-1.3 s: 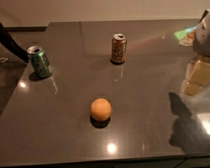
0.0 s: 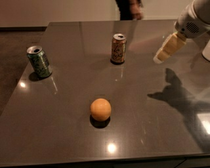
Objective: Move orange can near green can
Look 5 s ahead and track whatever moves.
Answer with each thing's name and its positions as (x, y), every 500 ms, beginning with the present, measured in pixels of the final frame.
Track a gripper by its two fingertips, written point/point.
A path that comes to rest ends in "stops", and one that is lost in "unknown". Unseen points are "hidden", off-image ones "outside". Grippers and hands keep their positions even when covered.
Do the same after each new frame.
orange can: (119, 49) (119, 49) (119, 49) (119, 49) (119, 49) (119, 49) (119, 49) (119, 47) (111, 43) (98, 39) (81, 39)
robot gripper: (156, 61)/(166, 44) (144, 52)/(157, 37) (132, 42)/(148, 29) (128, 44)/(143, 30) (123, 46)/(139, 31) (119, 48)/(133, 32) (113, 51)/(126, 35) (111, 48)/(119, 36) (104, 44)/(109, 33) (90, 41)/(97, 30) (73, 41)/(79, 30)

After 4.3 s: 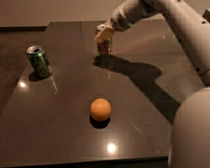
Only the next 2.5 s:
orange can: (104, 39) (86, 39) (74, 44) (67, 50) (65, 54) (64, 57)
robot gripper: (96, 40)/(102, 30) (79, 41)/(85, 30) (66, 46)/(72, 34) (59, 53)/(64, 40) (57, 56)/(63, 42) (56, 59)/(61, 44)

